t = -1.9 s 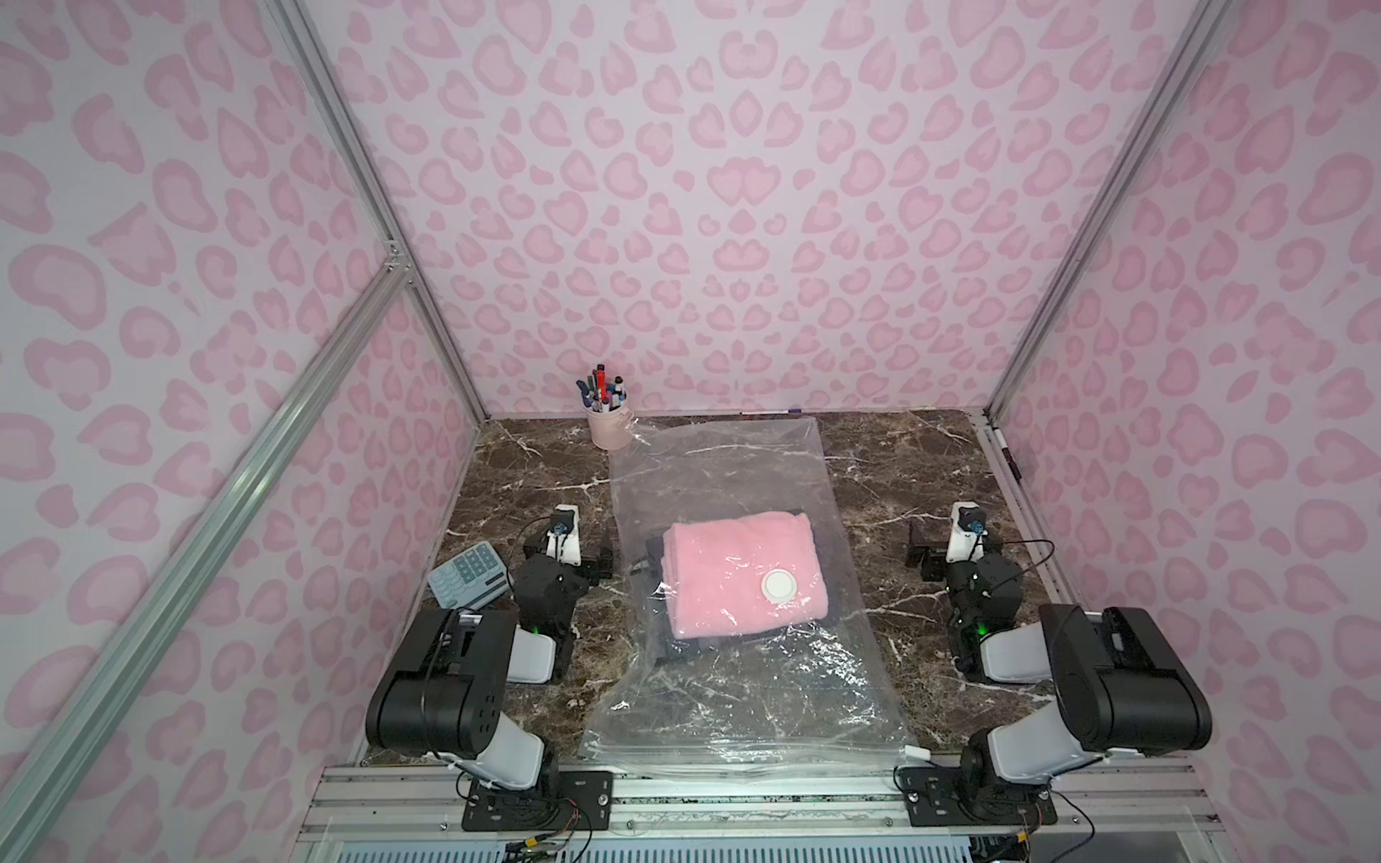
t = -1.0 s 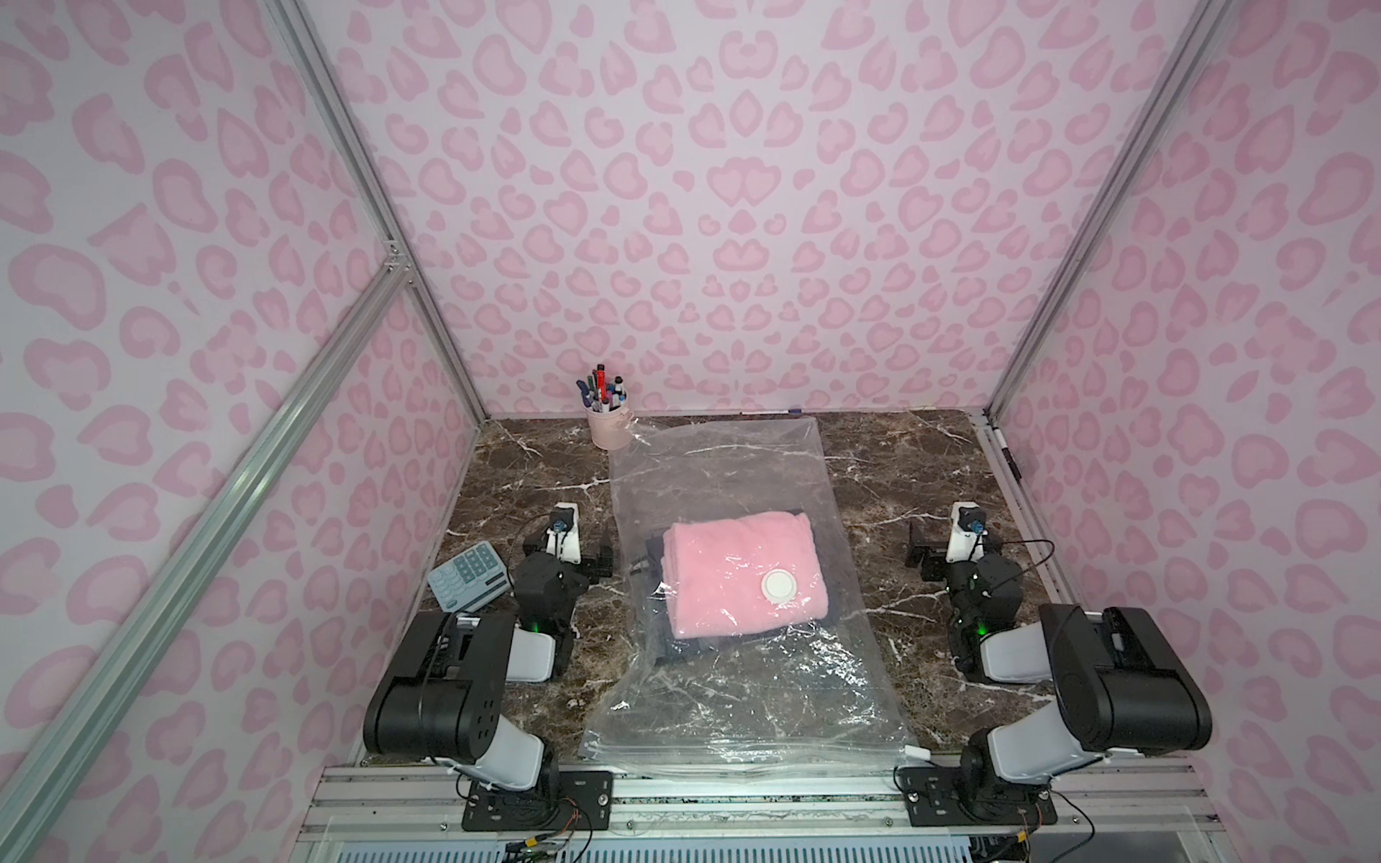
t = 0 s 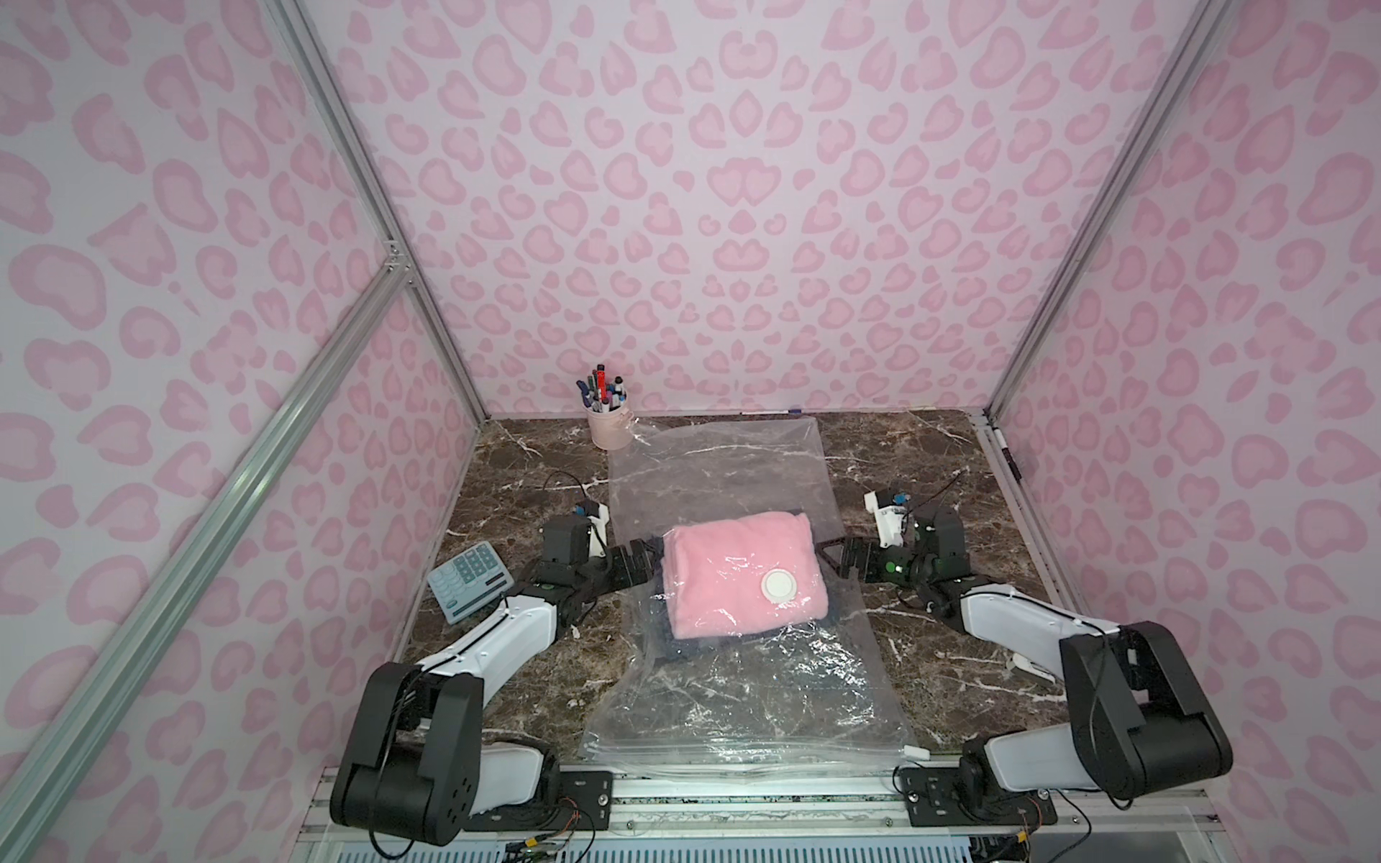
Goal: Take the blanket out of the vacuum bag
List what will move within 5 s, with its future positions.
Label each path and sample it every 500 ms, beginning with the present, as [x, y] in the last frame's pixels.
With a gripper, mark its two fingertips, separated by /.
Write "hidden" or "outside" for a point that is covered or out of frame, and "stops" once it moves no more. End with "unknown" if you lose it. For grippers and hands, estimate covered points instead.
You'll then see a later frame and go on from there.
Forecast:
pink blanket: [742, 574] [744, 573] [734, 566] [685, 543] [679, 537] [673, 533] stops
clear plastic vacuum bag: [740, 600] [741, 595] [731, 586] [684, 563] [680, 563] [678, 563] [678, 563] [673, 557] [666, 546] [649, 542] [644, 542]
dark navy folded cloth: [738, 593] [736, 592] [724, 588] [683, 573] [674, 565] [667, 559] [667, 559] [664, 556] stops
robot's left gripper: [615, 566]/[658, 554] [647, 558]/[648, 557] [646, 602]/[647, 602] [608, 608]/[609, 608] [616, 577]/[652, 573] [789, 595]/[834, 630] [788, 600]/[816, 635] [760, 555]/[761, 556] [769, 493]/[770, 493] [726, 500]/[728, 500] [723, 498]/[724, 499]
robot's right gripper: [818, 547]/[851, 548] [818, 556]/[818, 556] [801, 503]/[802, 503] [695, 452]/[696, 452] [752, 403]/[770, 398] [930, 498]/[965, 509] [950, 517]/[982, 532] [913, 528]/[941, 537] [846, 567]/[864, 569] [769, 560]/[787, 562] [711, 560]/[731, 562]

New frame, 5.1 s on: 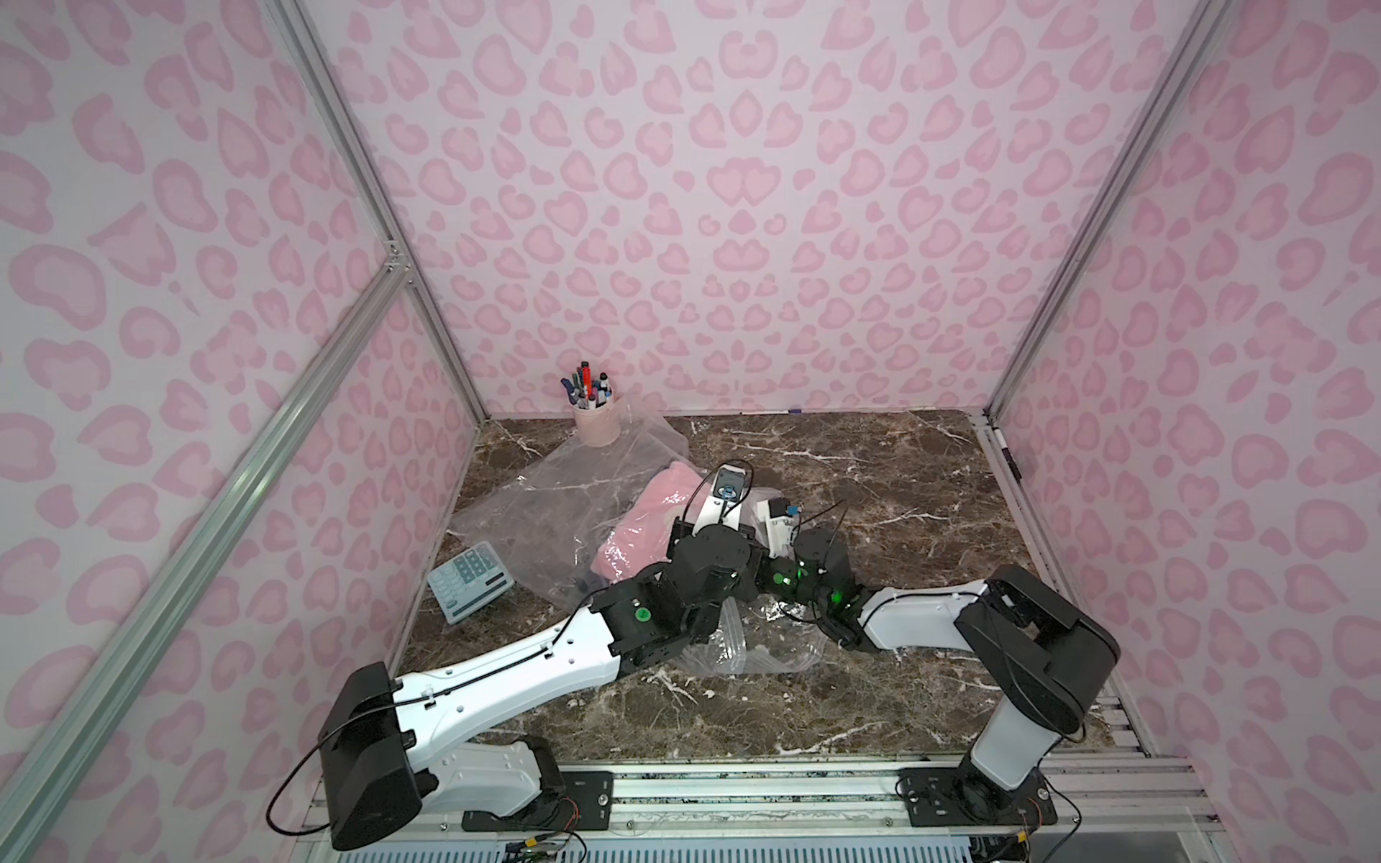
pink blanket: [667, 533] [667, 533] [667, 533] [667, 533] [664, 533] [667, 535] [686, 544] [723, 558] [755, 573] [785, 588] [820, 580]
robot's right gripper: [708, 552]/[728, 555] [709, 551]/[730, 556] [705, 550]/[724, 555] [698, 550]/[717, 554] [693, 542]/[708, 545] [687, 539]/[688, 539] [710, 548]/[712, 548] [738, 556]/[739, 556] [771, 569]/[772, 570] [817, 571]/[818, 572] [854, 567]/[855, 568]

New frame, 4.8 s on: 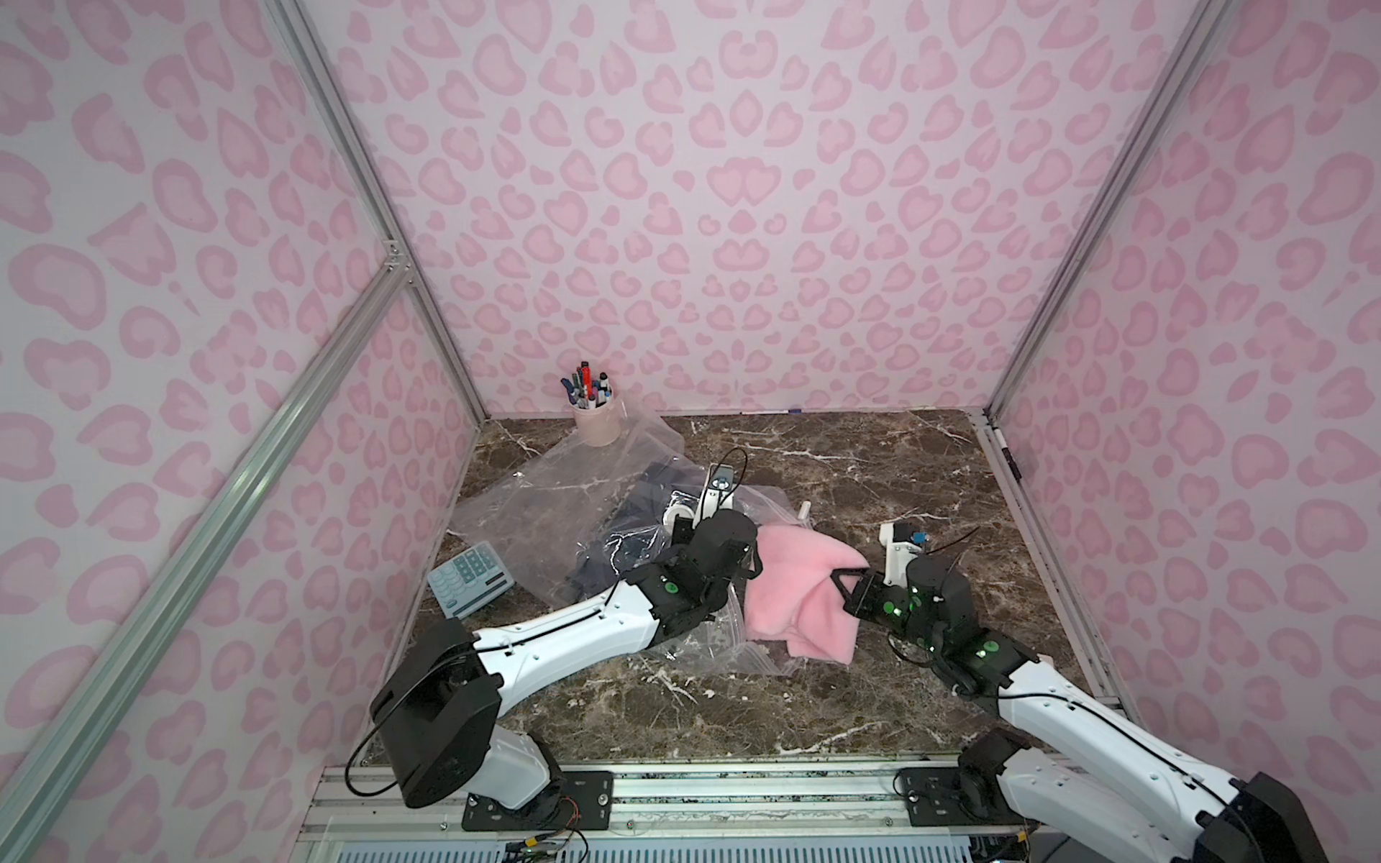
pink blanket: [803, 589] [840, 570] [872, 549] [885, 507] [871, 464] [866, 473] [879, 508] [889, 519] stops
robot's left gripper: [711, 502]/[712, 502] [713, 501]/[714, 502] [679, 496]/[680, 496] [674, 499]/[675, 499] [670, 502]/[671, 502] [671, 503]/[672, 503] [677, 502]/[678, 502] [679, 502]/[680, 502] [683, 501]/[684, 501] [641, 499]/[642, 499] [612, 497]/[614, 497]
robot's right gripper: [834, 572]/[835, 573] [871, 553]/[872, 554] [909, 527]/[910, 528] [905, 481]/[906, 482] [894, 443]/[895, 444] [883, 461]/[884, 462] [909, 507]/[911, 508] [906, 533]/[932, 553] [889, 541]/[927, 557] [826, 510]/[867, 498] [827, 546]/[862, 523]

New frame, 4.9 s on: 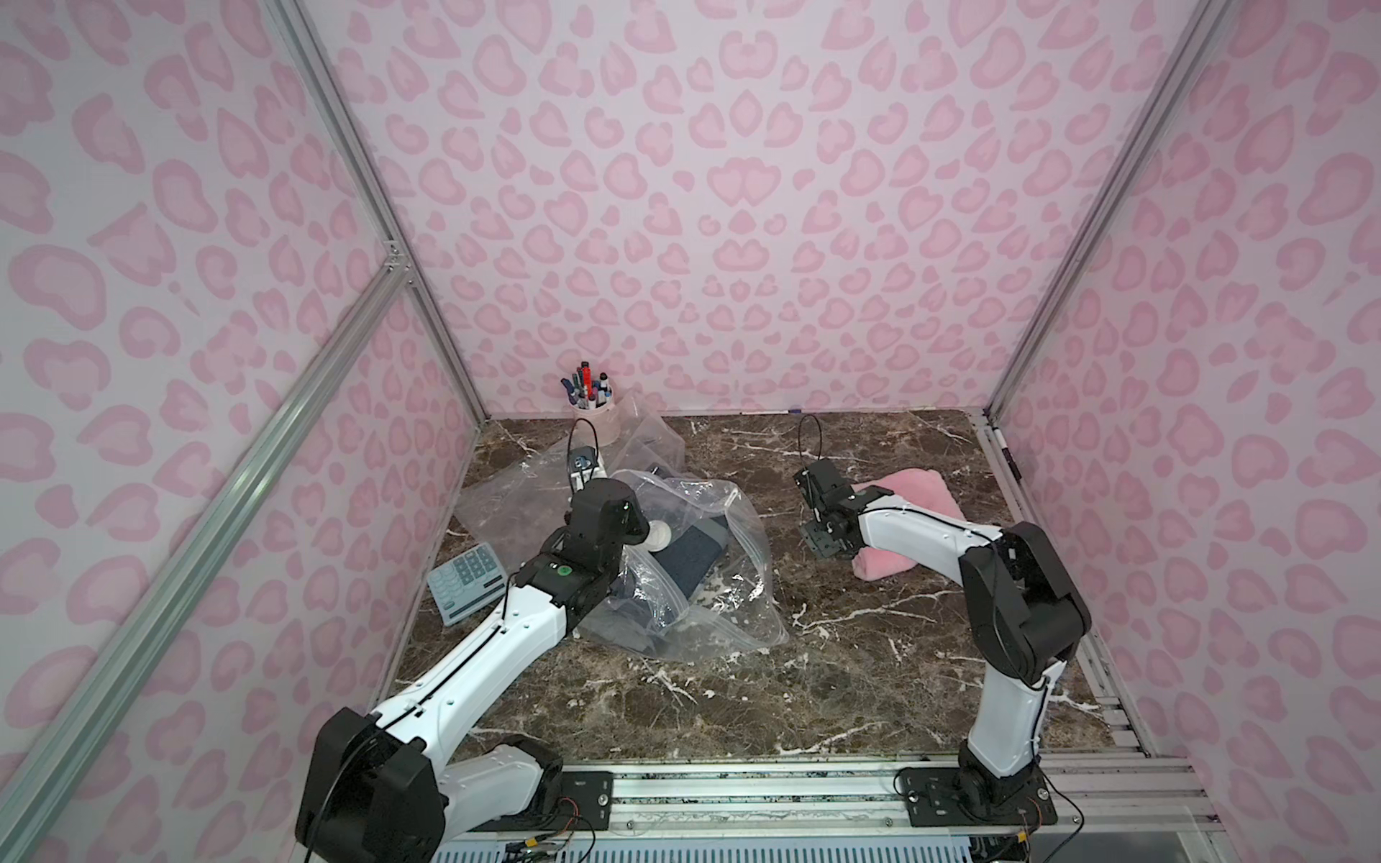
pink blanket: [891, 520] [891, 520] [891, 520] [892, 521] [894, 511] [891, 506] [879, 535] [872, 552] [874, 551] [895, 529] [947, 474]
robot's right gripper: [824, 538]/[860, 515] [842, 548]/[874, 525] [855, 546]/[870, 537] [854, 544]/[856, 544] [854, 513]/[855, 513] [861, 494]/[863, 494] [819, 570]/[833, 568] [811, 585]/[851, 565] [834, 593]/[869, 567] [848, 568]/[851, 567] [935, 457]/[938, 458]

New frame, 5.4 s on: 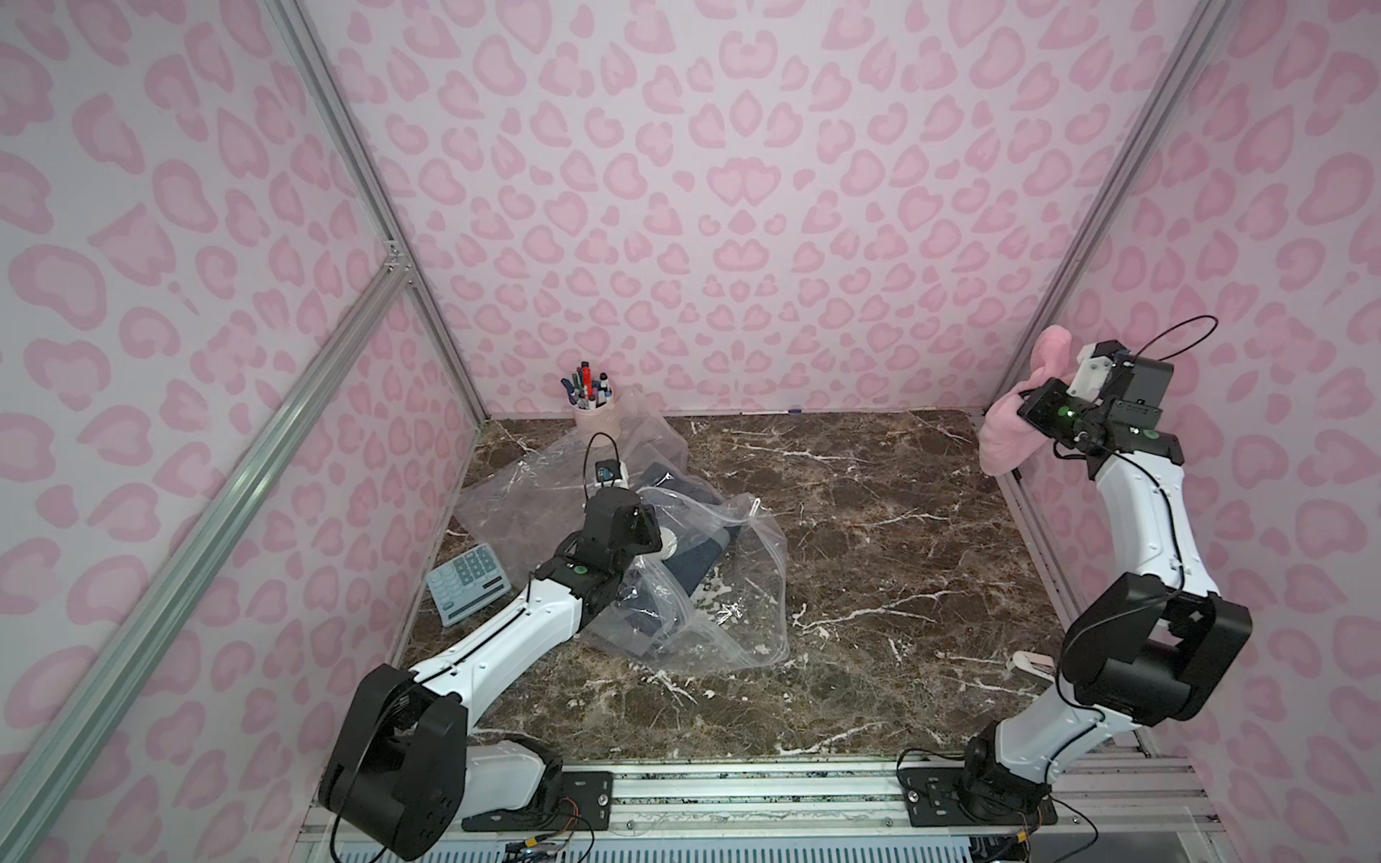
pink blanket: [1023, 412] [990, 468] [926, 457] [902, 455] [895, 447] [900, 457] [918, 483] stops
robot's left gripper: [641, 511]/[642, 510] [652, 477]/[654, 477] [651, 474]/[652, 474] [657, 475]/[658, 475] [659, 484]/[660, 484] [662, 486]/[664, 486] [662, 484]/[663, 484] [659, 483]/[660, 483] [662, 482]/[663, 482] [669, 458]/[670, 458] [687, 428]/[688, 428]
robot's right gripper: [1019, 396]/[1021, 397] [960, 438]/[962, 440] [888, 448]/[890, 449] [857, 431]/[883, 441] [844, 406]/[858, 419] [850, 418]/[867, 432] [882, 470]/[901, 485] [890, 413]/[907, 427] [880, 427]/[893, 442] [879, 366]/[898, 372] [814, 492]/[835, 494]

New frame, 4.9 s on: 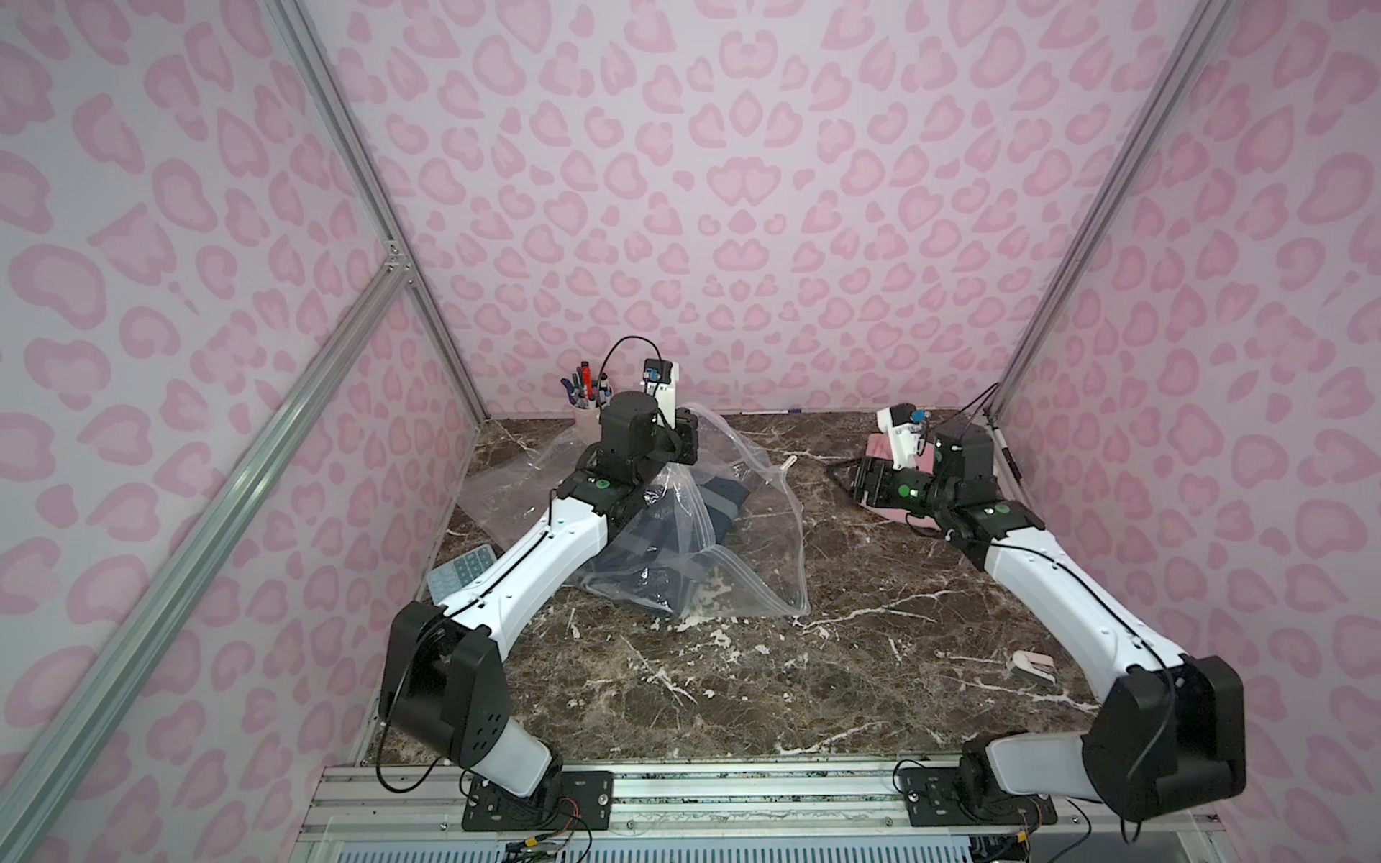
robot's left gripper: [687, 411]/[688, 412] [695, 476]/[696, 477] [690, 466]/[692, 466] [687, 464]/[688, 464] [686, 468]/[687, 468] [686, 471]/[687, 471] stops
robot's right gripper: [827, 470]/[848, 473] [757, 546]/[777, 545] [725, 583]/[749, 584] [709, 570]/[732, 574] [706, 564]/[727, 570] [702, 553]/[722, 560] [687, 544]/[706, 550] [690, 549]/[705, 552] [701, 540]/[707, 543] [692, 539]/[710, 544] [699, 555]/[718, 563]

